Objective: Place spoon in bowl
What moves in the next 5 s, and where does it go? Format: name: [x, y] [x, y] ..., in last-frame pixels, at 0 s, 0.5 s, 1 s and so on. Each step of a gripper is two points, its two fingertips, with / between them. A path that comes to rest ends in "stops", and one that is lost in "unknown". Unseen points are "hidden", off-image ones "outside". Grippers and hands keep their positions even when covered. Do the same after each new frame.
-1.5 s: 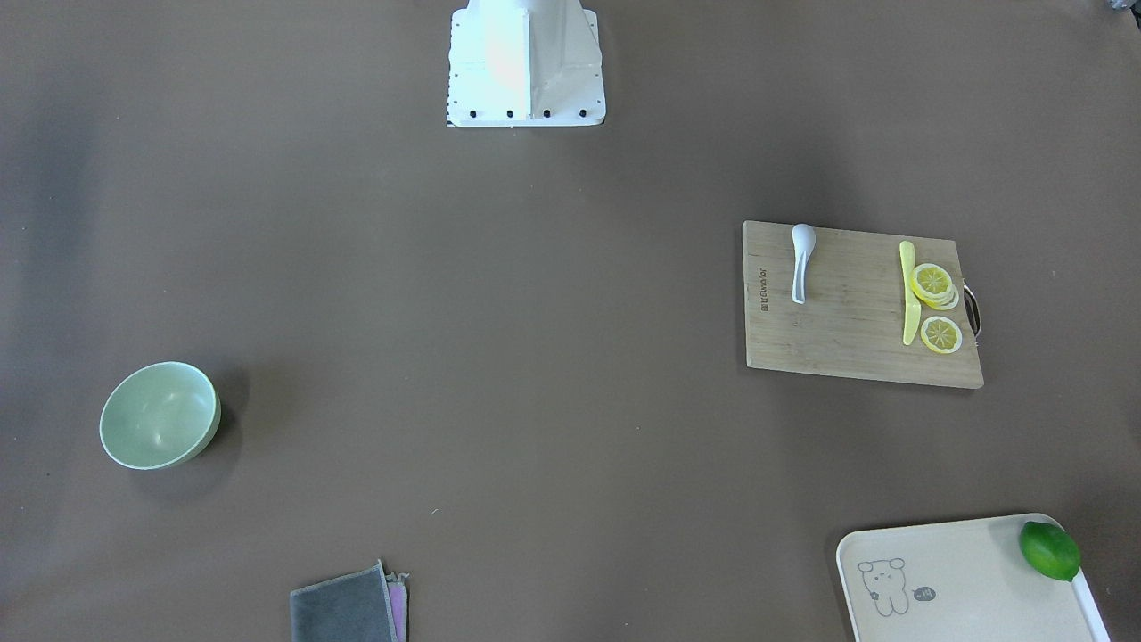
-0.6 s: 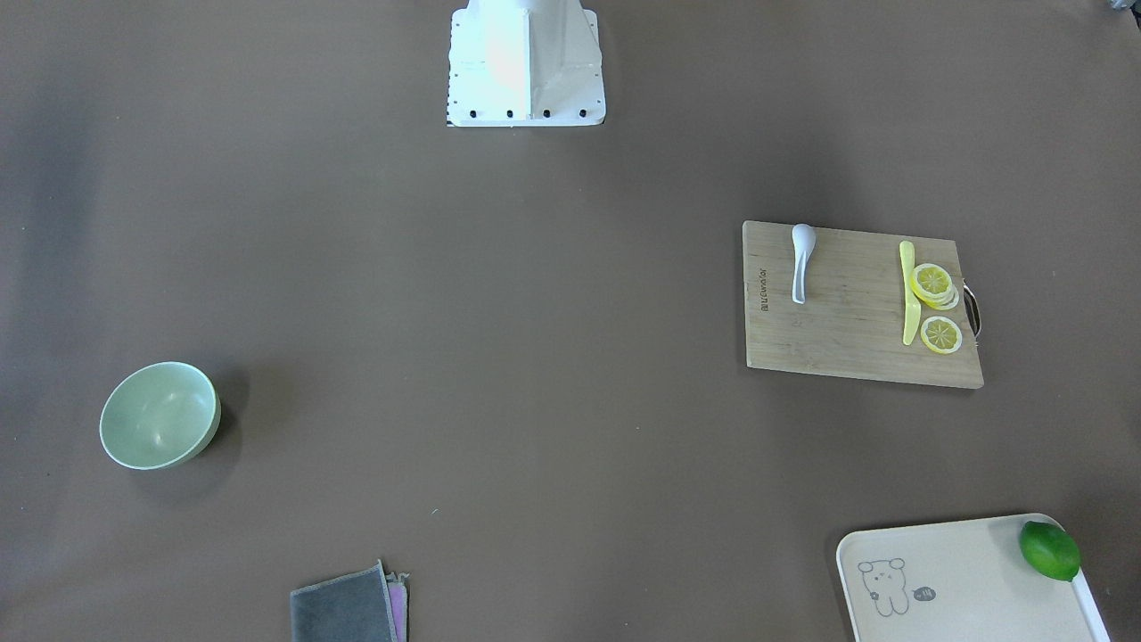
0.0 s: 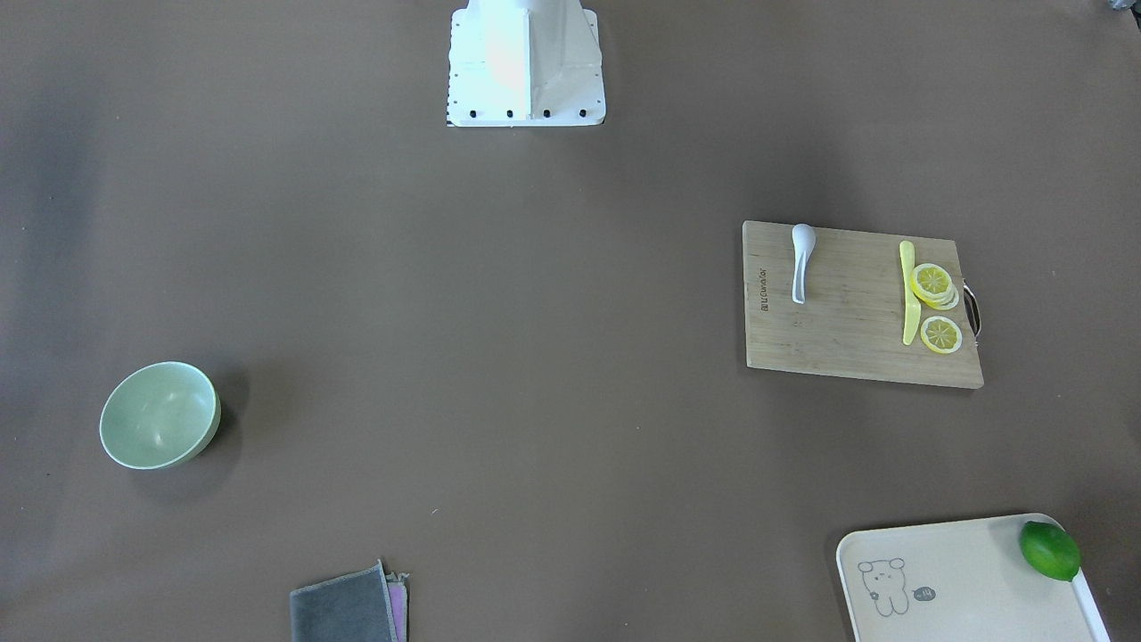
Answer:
robot's right gripper: outside outside outside outside outside outside outside outside [62, 400]/outside [161, 423]/[95, 426] [170, 418]/[115, 421]

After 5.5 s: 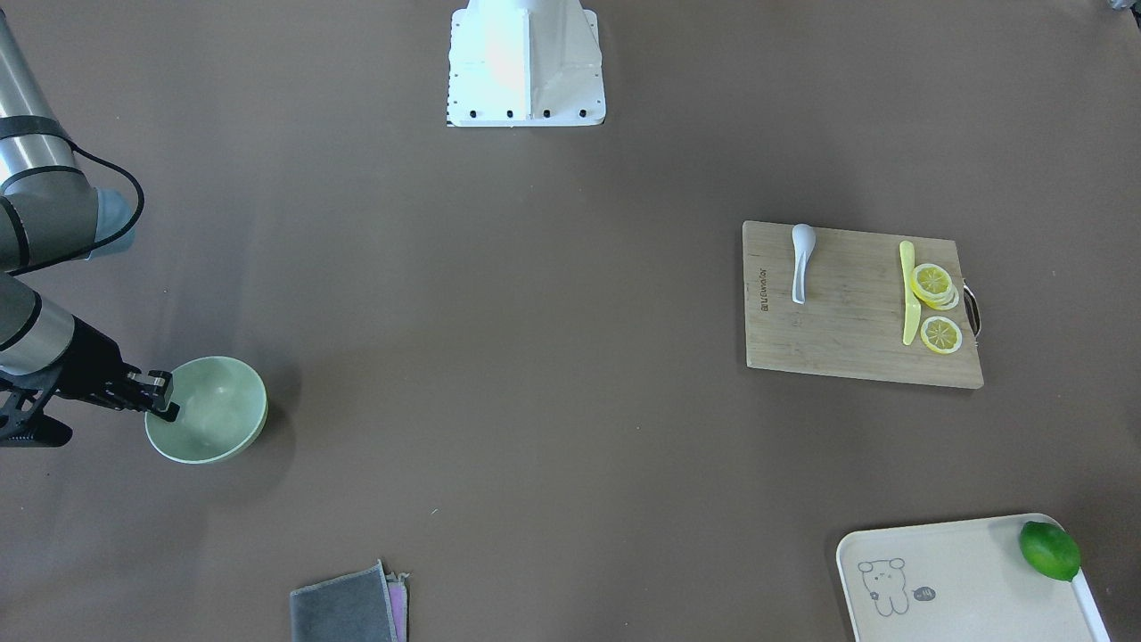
pale green bowl: [207, 410] [376, 392] [469, 372] [516, 351] [556, 333] stops
white spoon: [802, 260] [802, 260] [802, 260] [802, 260] [802, 260] [802, 260] [802, 260] [802, 260] [802, 260] [792, 263] [732, 277]
robot's left gripper: outside outside outside outside/[1120, 339] [1015, 317]/[946, 301] [893, 279]/[830, 263] [853, 265]/[793, 251] [839, 263]/[782, 248] [823, 266]/[788, 257] [817, 264]/[793, 258] [787, 248]/[771, 243]
robot's right gripper: [178, 417]/[174, 417] [314, 407]/[311, 407] [499, 361]/[496, 362] [522, 339]/[518, 340] [510, 356]/[467, 359] [349, 372]/[280, 392] [233, 377]/[160, 401] [189, 376]/[111, 397] [172, 371]/[92, 391] [164, 372]/[84, 391] [126, 345]/[39, 362]

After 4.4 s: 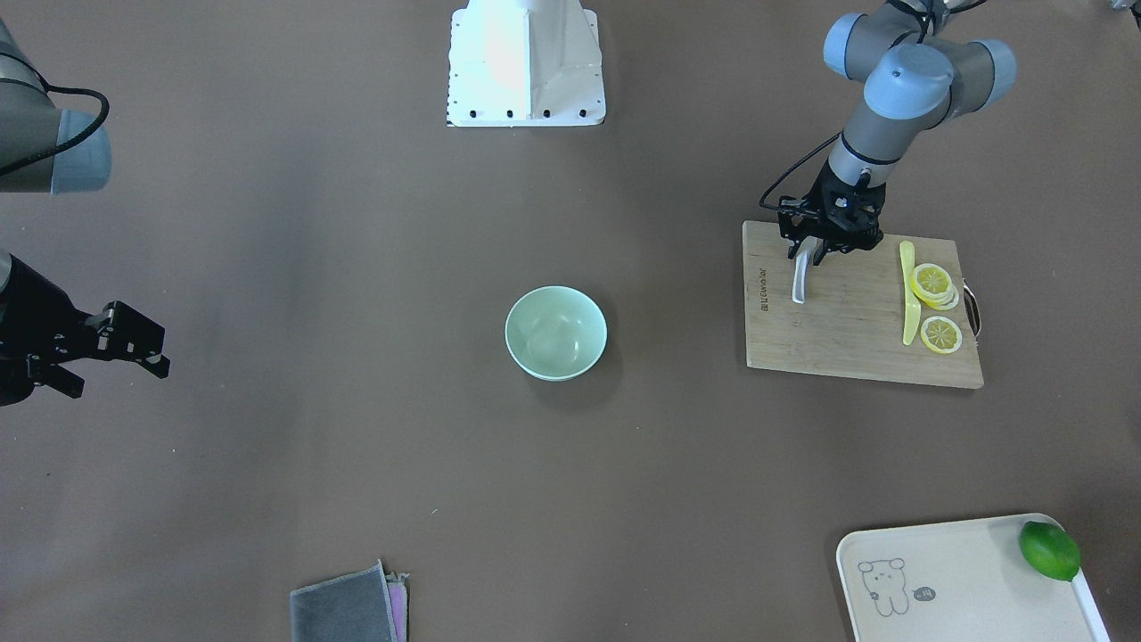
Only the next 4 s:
white spoon: [802, 260] [742, 275] [682, 289] [620, 316] [556, 355] stops
robot's left gripper: [820, 265]/[792, 258] [795, 248]/[779, 242] [706, 277]/[689, 273] [620, 310]/[602, 306] [567, 337]/[547, 335] [645, 335]/[582, 324] [834, 361]/[760, 339] outside/[1083, 299] outside
robot's right gripper: [166, 371]/[86, 391] [138, 354]/[53, 371] [7, 310]/outside outside outside outside outside outside outside

